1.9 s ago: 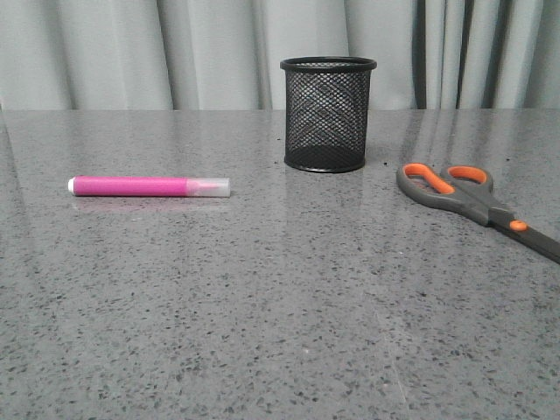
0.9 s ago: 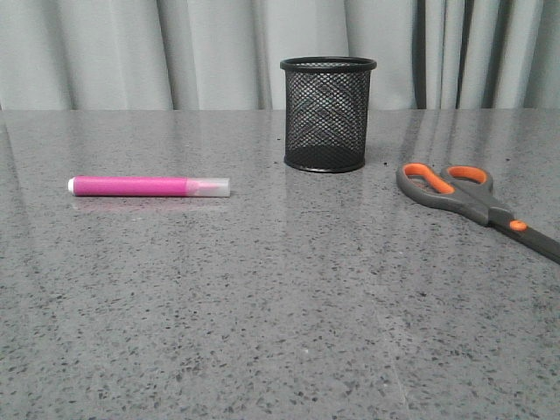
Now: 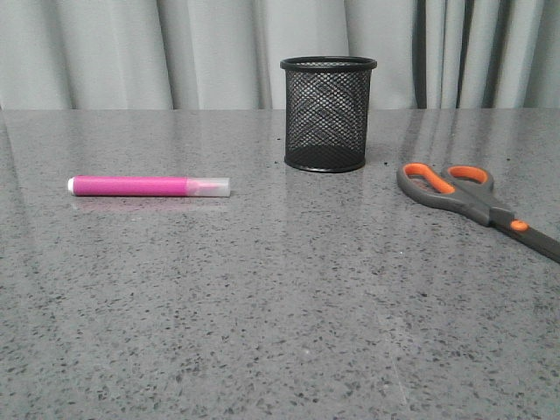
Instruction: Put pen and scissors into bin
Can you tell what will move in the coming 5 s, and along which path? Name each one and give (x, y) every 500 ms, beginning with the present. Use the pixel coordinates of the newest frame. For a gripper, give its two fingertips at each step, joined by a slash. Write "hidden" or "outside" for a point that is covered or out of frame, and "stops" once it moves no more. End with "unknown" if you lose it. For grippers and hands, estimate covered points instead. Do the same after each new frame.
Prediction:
pink pen: (149, 186) (149, 186) (149, 186) (149, 186) (149, 186) (149, 186) (149, 186) (149, 186) (149, 186) (176, 89) hidden
robot's left gripper: outside outside outside outside outside (27, 41)/(25, 56) (144, 125)/(136, 143) (157, 167)/(147, 185) (151, 187)/(145, 198) (175, 99)/(174, 103) outside

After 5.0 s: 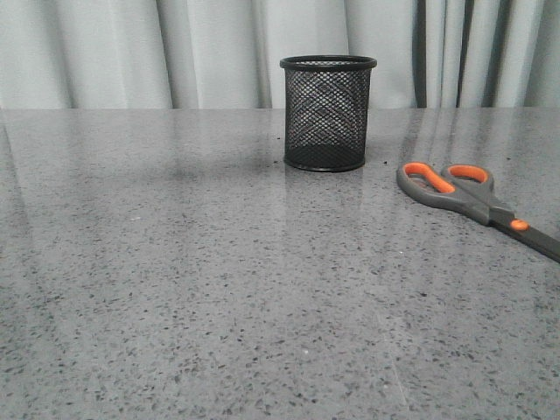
pink pen: hidden (345, 36) (333, 99) stops
grey and orange scissors: (483, 208) (483, 208) (483, 208) (483, 208) (483, 208) (483, 208) (483, 208) (483, 208) (483, 208) (483, 208) (484, 191)
robot's left gripper: outside (349, 41)/(356, 41) (327, 11)/(357, 9) outside outside outside stops
robot's right gripper: outside outside outside outside outside (553, 73)/outside (553, 69)/outside (510, 134)/(551, 125) (473, 179)/(527, 166) (460, 212)/(513, 198) (450, 223)/(501, 210)

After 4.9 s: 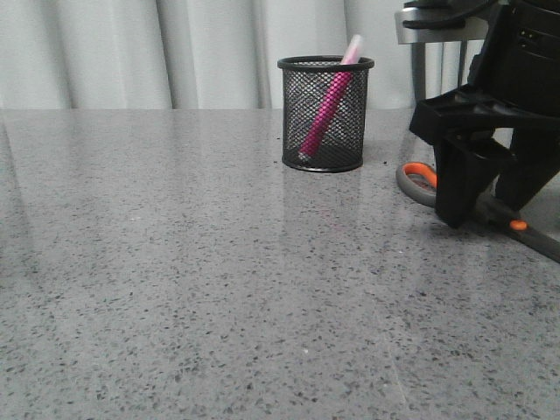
grey and orange scissors: (483, 208) (487, 121) (492, 33) (417, 6) (334, 13) (330, 38) (330, 50) (330, 58) (321, 69) (313, 71) (306, 73)
robot's right gripper: (451, 223)/(503, 209) (463, 218)/(486, 212) (469, 11)/(494, 11) outside outside (312, 15)/(332, 15) (313, 30)/(333, 29) (312, 45)/(332, 45) (305, 40)/(339, 39) outside outside

